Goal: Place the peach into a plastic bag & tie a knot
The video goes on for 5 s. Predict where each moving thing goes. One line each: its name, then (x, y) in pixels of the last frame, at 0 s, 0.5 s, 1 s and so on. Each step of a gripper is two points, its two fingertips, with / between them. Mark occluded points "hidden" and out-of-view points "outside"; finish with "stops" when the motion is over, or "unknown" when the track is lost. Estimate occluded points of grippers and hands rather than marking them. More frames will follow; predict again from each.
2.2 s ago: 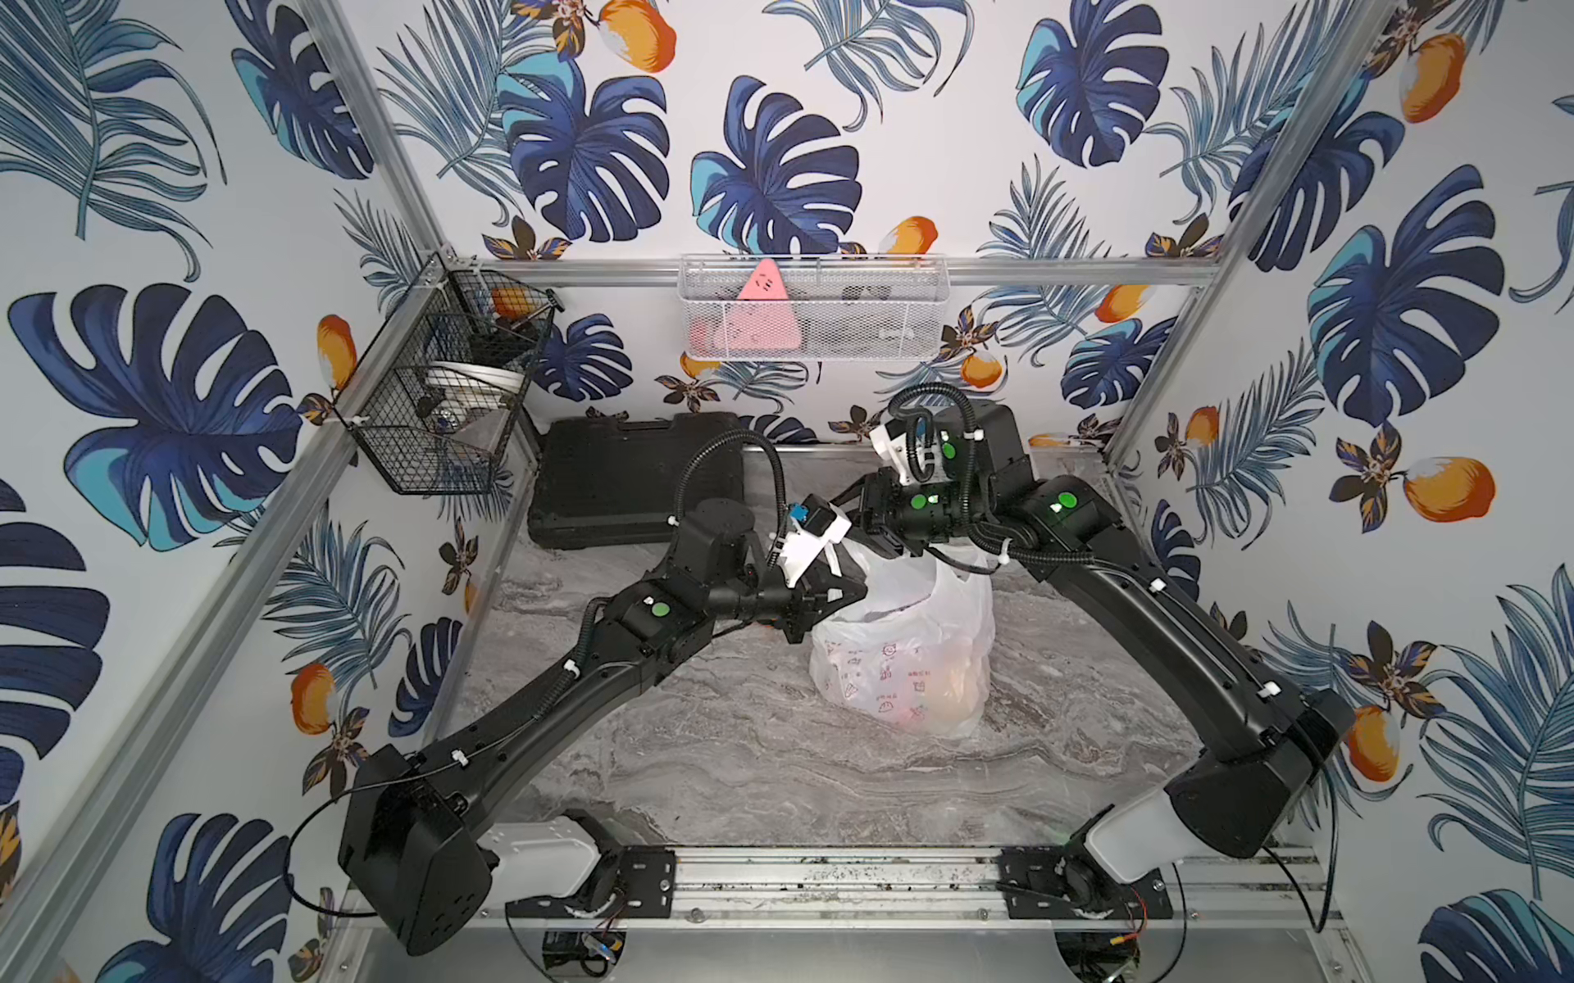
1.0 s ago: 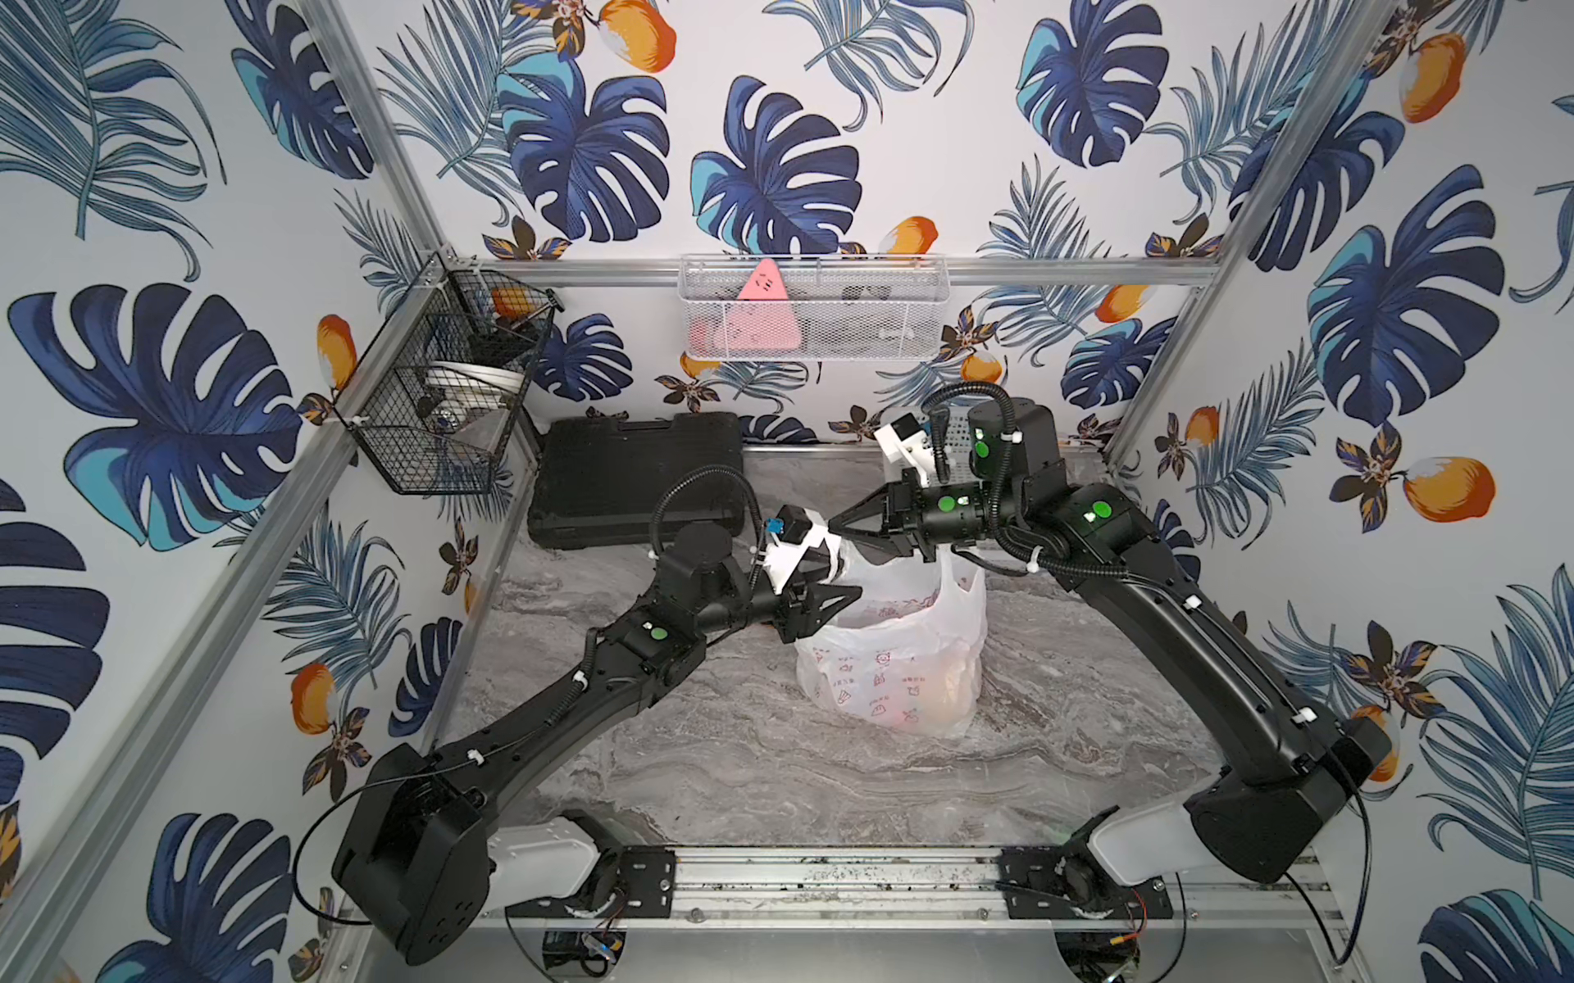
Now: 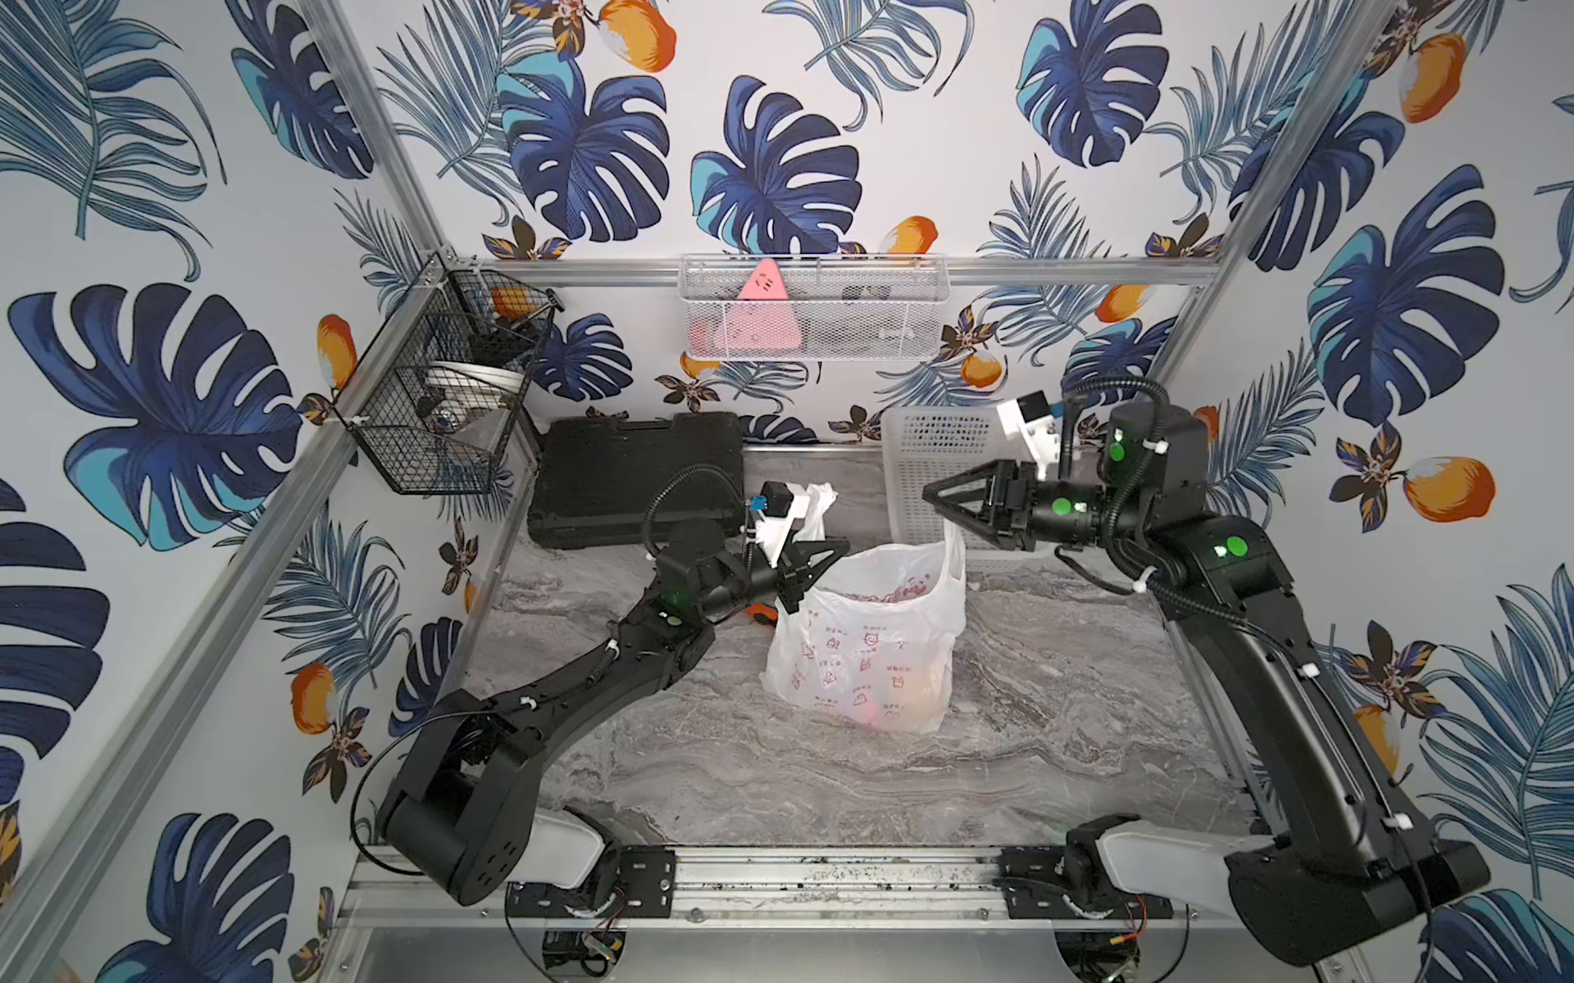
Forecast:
white plastic bag: (866, 634) (855, 632) (849, 634) (844, 636) (842, 631) (834, 635) (823, 669) stops
peach: (905, 698) (892, 698) (886, 698) (881, 698) (879, 665) (873, 630) (853, 662) stops
robot's left gripper: (848, 545)/(849, 546) (847, 548)/(848, 549) (850, 556)/(851, 557) (847, 560)/(848, 561) (842, 557)/(843, 557) (844, 580)/(845, 581) (845, 611)/(850, 613) (838, 608)/(850, 617) (835, 594)/(851, 602) (842, 588)/(851, 593) (849, 597)/(850, 597)
robot's right gripper: (923, 493)/(934, 506) (936, 602)/(980, 610) (907, 572)/(945, 570) (897, 565)/(924, 558) (913, 558)/(913, 558) (882, 589)/(882, 589) (857, 603)/(857, 603) (847, 612)/(847, 611) (839, 618)/(839, 618) (836, 619)/(836, 619) (845, 618)/(867, 590)

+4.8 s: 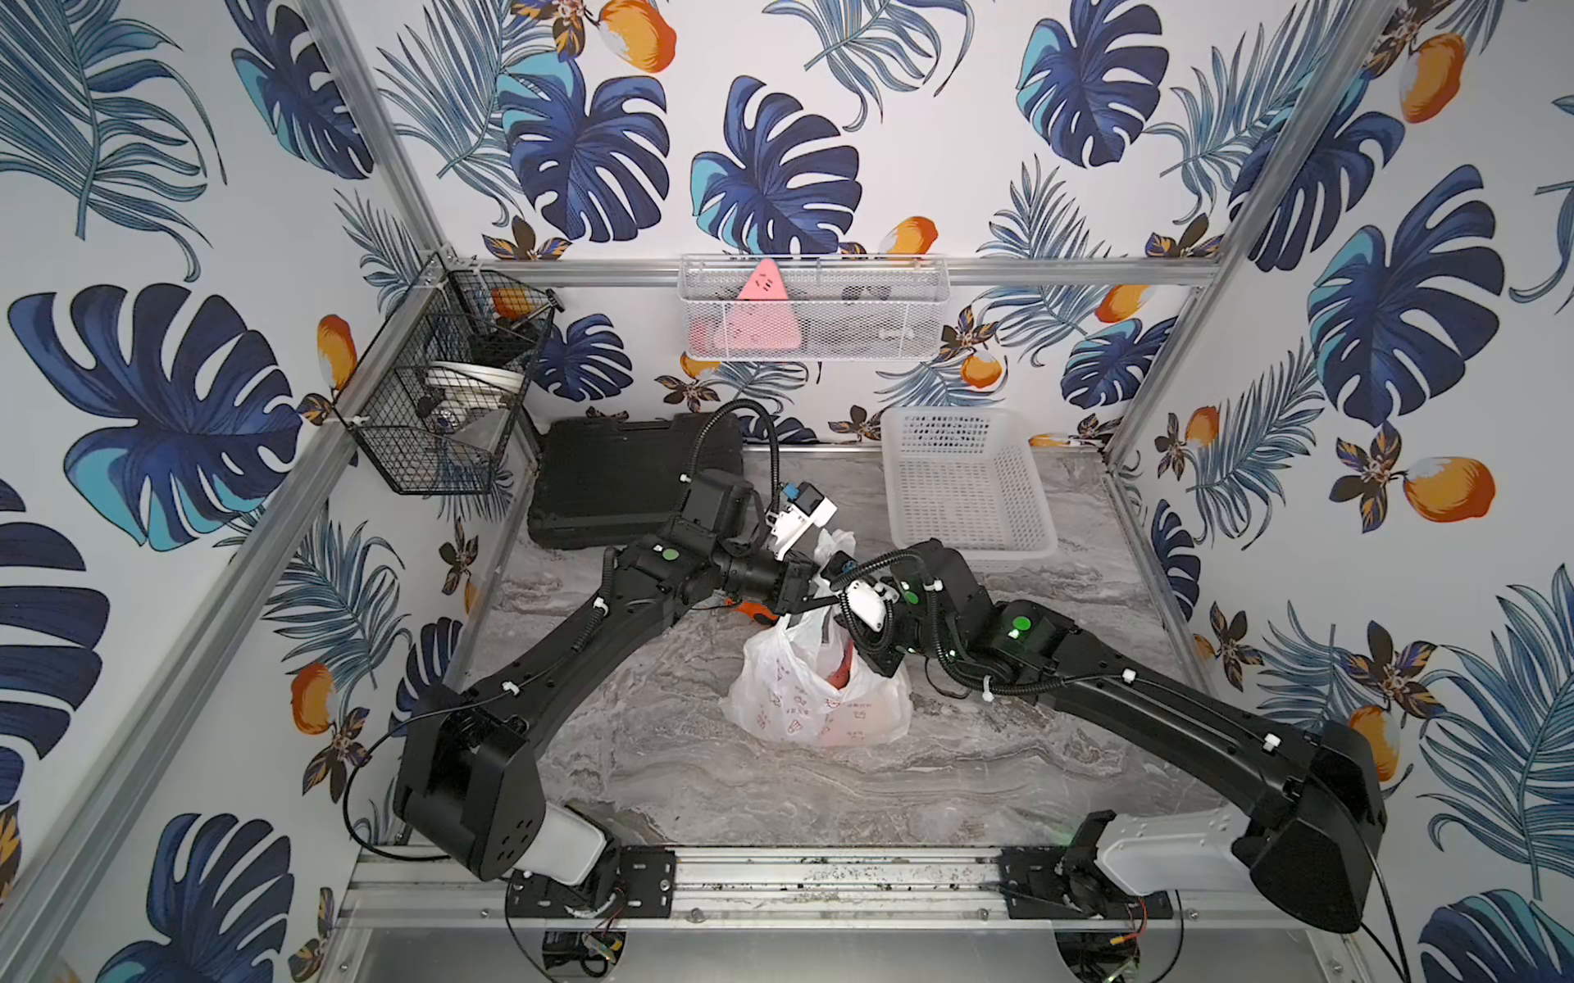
robot's left gripper: (849, 594)/(850, 595) (850, 598)/(850, 599) (852, 597)/(853, 598) (847, 596)/(848, 598) (844, 597)/(846, 599) (837, 591)/(838, 592) (834, 592)/(835, 593) (824, 598)/(828, 601) stops
robot's right gripper: (838, 618)/(838, 618) (862, 573)/(897, 556) (837, 544)/(865, 553) (852, 546)/(853, 546) (872, 530)/(873, 530) (887, 564)/(887, 564) (834, 642)/(834, 642) (829, 628)/(830, 628) (823, 629)/(823, 629) (807, 643)/(807, 643) (824, 623)/(840, 620)

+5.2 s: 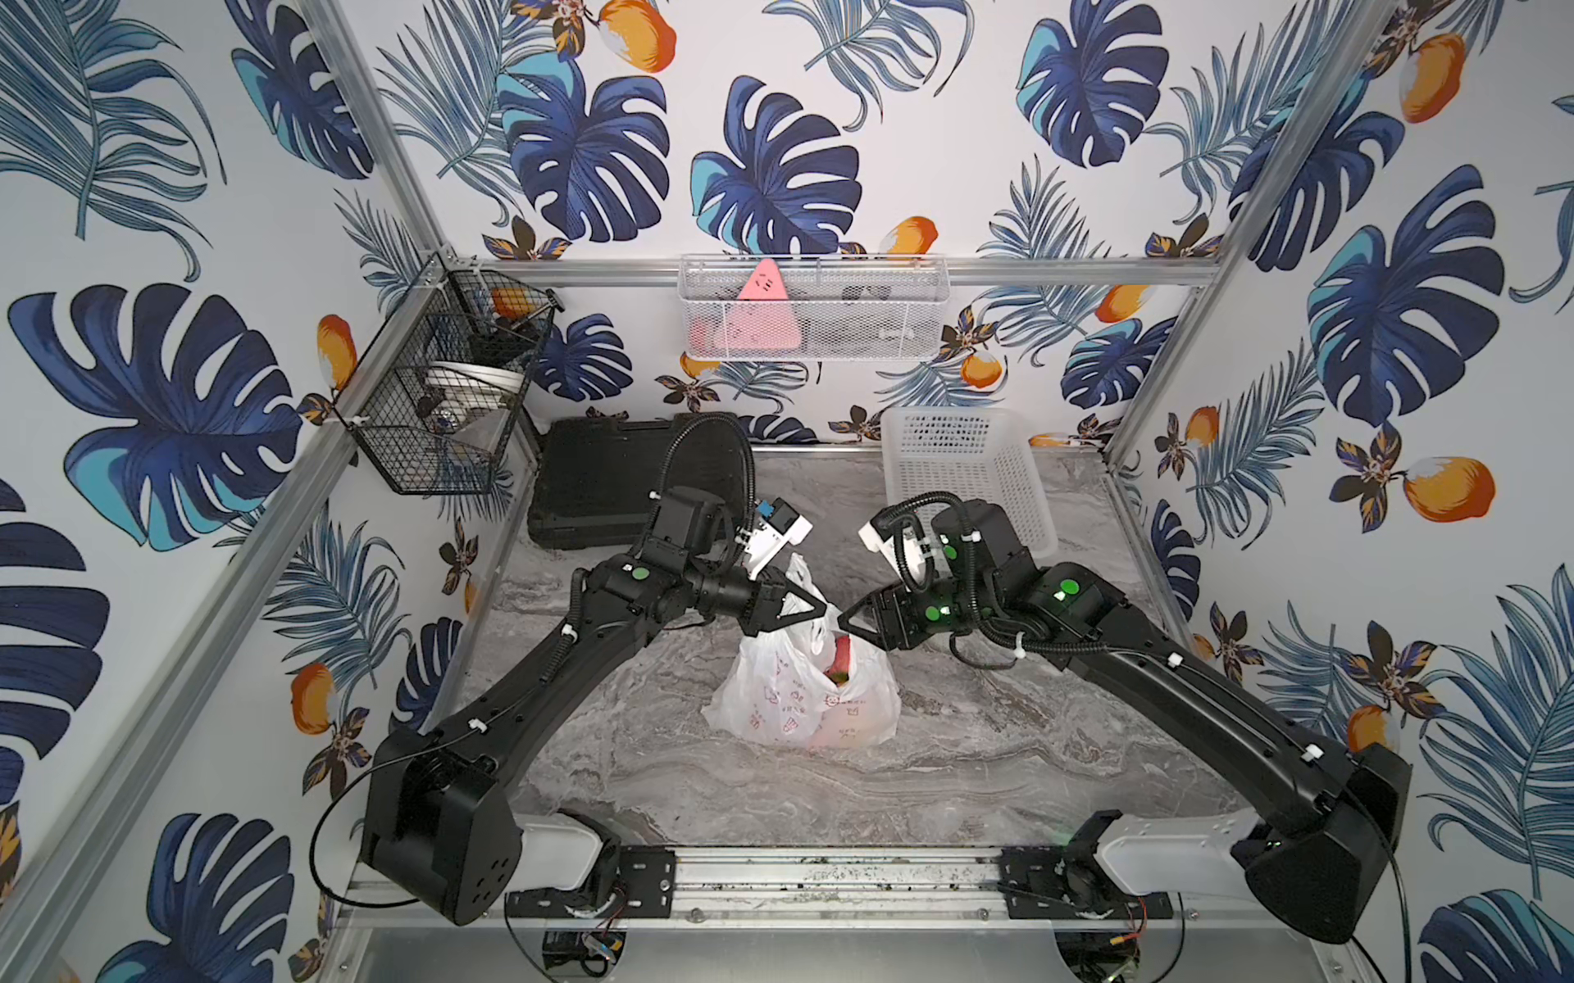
white plastic bag: (802, 676) (802, 676) (803, 678) (807, 682) (809, 688) (829, 681) (839, 661) (837, 668) stops
robot's left gripper: (824, 609)/(824, 610) (833, 614)/(833, 616) (833, 614)/(833, 615) (830, 611)/(831, 612) (807, 619)/(818, 632) (831, 631)/(838, 640) (808, 597)/(818, 611) (808, 605)/(813, 610) (836, 612)/(841, 618) stops
robot's right gripper: (840, 622)/(861, 611) (826, 634)/(841, 611) (822, 638)/(828, 628) (827, 628)/(828, 628) (840, 621)/(840, 620) (845, 591)/(845, 590) (856, 583)/(856, 583) (849, 604)/(849, 604) (845, 583)/(846, 583) (839, 596)/(840, 596) (836, 606)/(836, 605)

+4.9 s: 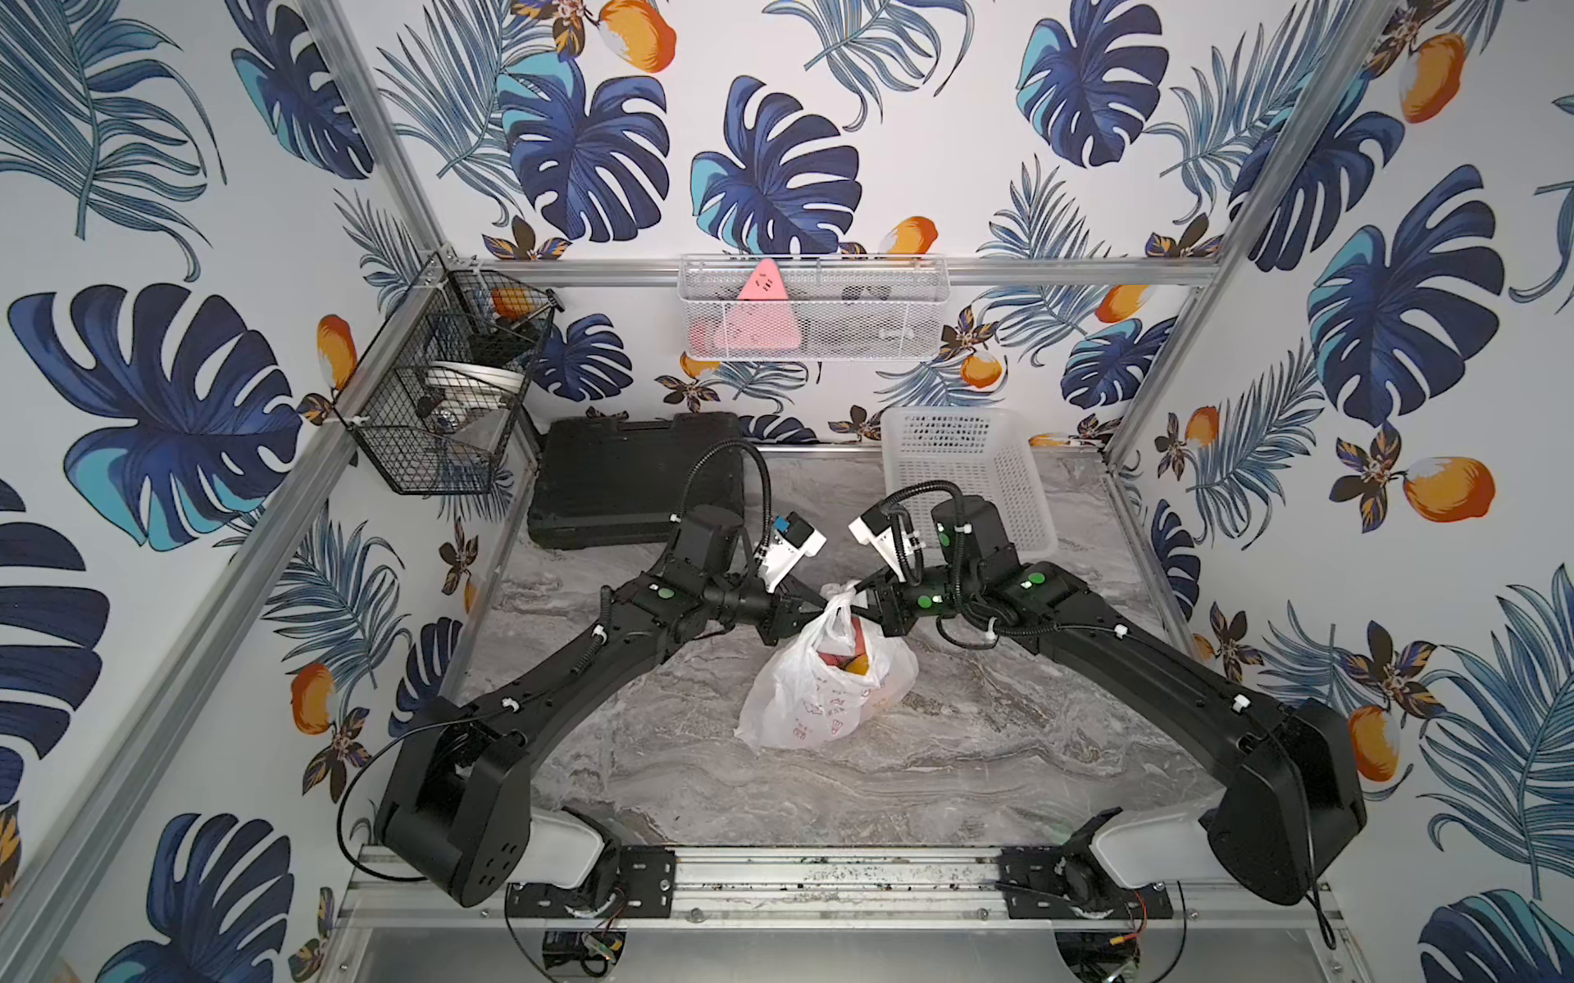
white plastic bag: (826, 673) (826, 672) (826, 671) (826, 668) (824, 668) (822, 668) (821, 668) (823, 666) (855, 658) stops
robot's left gripper: (836, 612)/(838, 613) (830, 609)/(830, 610) (821, 607)/(822, 607) (815, 599)/(816, 600) (817, 595)/(818, 595) (817, 594)/(818, 594) (817, 595)/(818, 596) (816, 593)/(817, 594) (793, 569)/(794, 569) (771, 582)/(772, 582) (775, 600)/(795, 605)
robot's right gripper: (835, 603)/(835, 603) (843, 613)/(850, 607) (850, 601)/(854, 598) (848, 595)/(859, 587) (847, 597)/(870, 595) (816, 625)/(848, 628) (802, 609)/(835, 614) (829, 610)/(830, 610) (894, 603)/(894, 603) (950, 624)/(950, 624) (936, 627)/(936, 627)

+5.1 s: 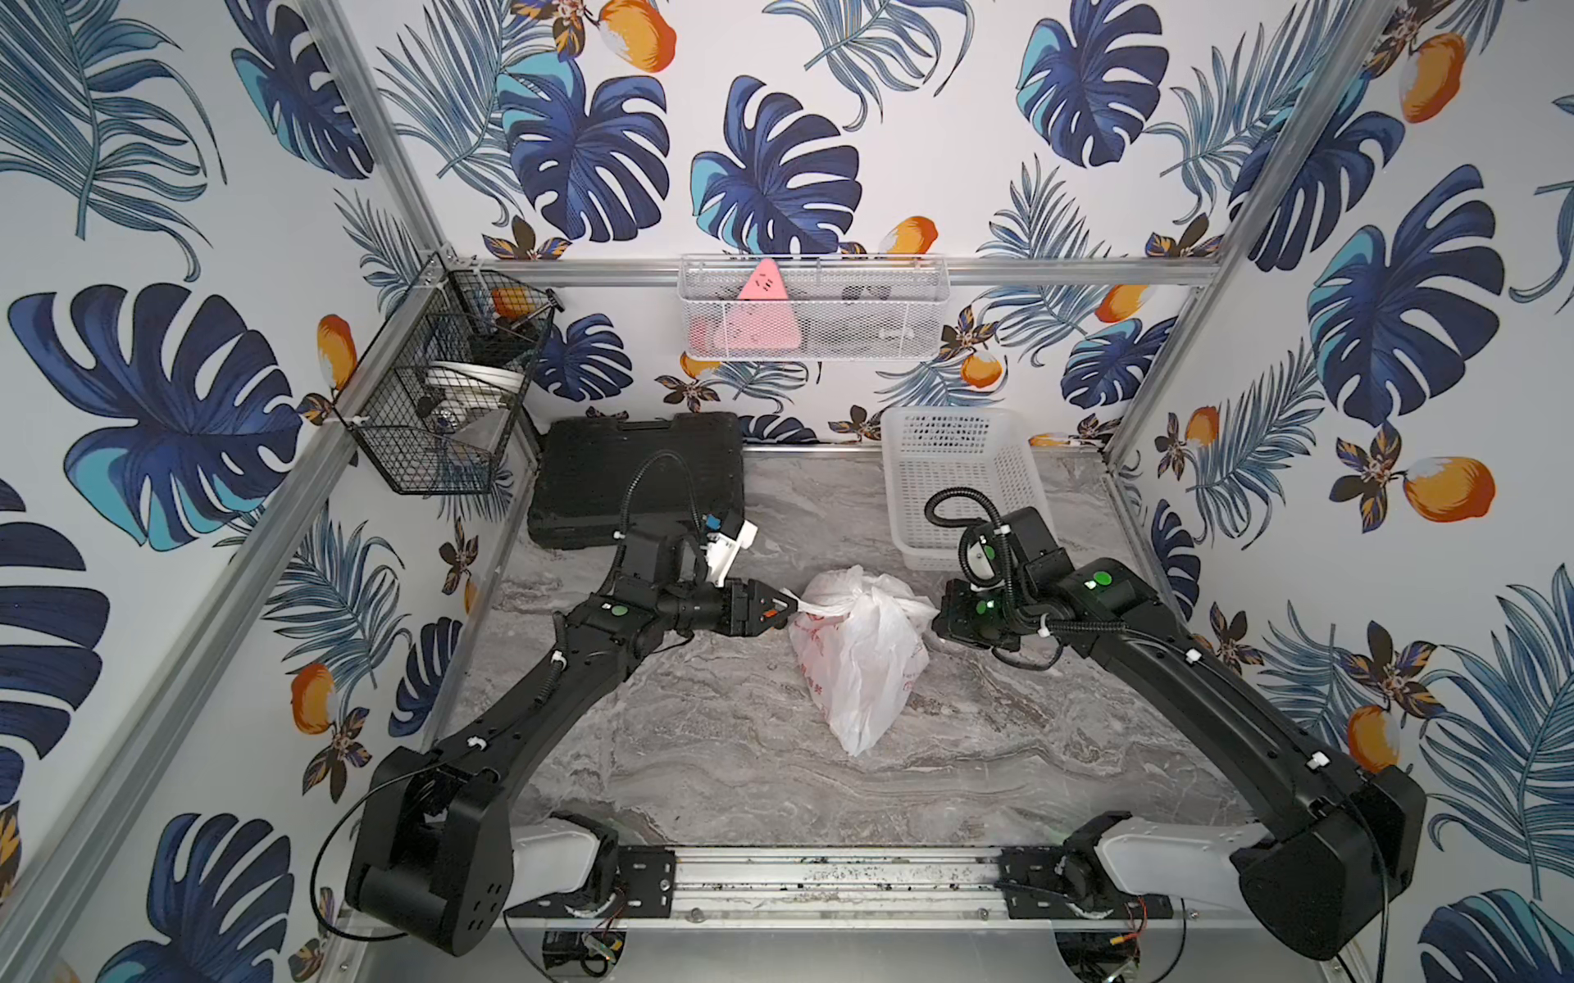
robot's left gripper: (776, 602)/(797, 606) (770, 615)/(795, 616) (794, 622)/(809, 621) (785, 593)/(787, 593) (752, 591)/(754, 590) (741, 599)/(742, 599) (738, 609)/(739, 609) (675, 584)/(716, 581) (605, 585)/(670, 580) stops
robot's right gripper: (934, 626)/(934, 626) (931, 627)/(931, 627) (931, 629)/(931, 629) (950, 625)/(951, 625) (978, 622)/(979, 622) (985, 628)/(985, 628) (984, 636)/(985, 637) (989, 573)/(1037, 602) (1029, 589)/(1091, 611) (1022, 604)/(1083, 620) (1024, 581)/(1082, 597)

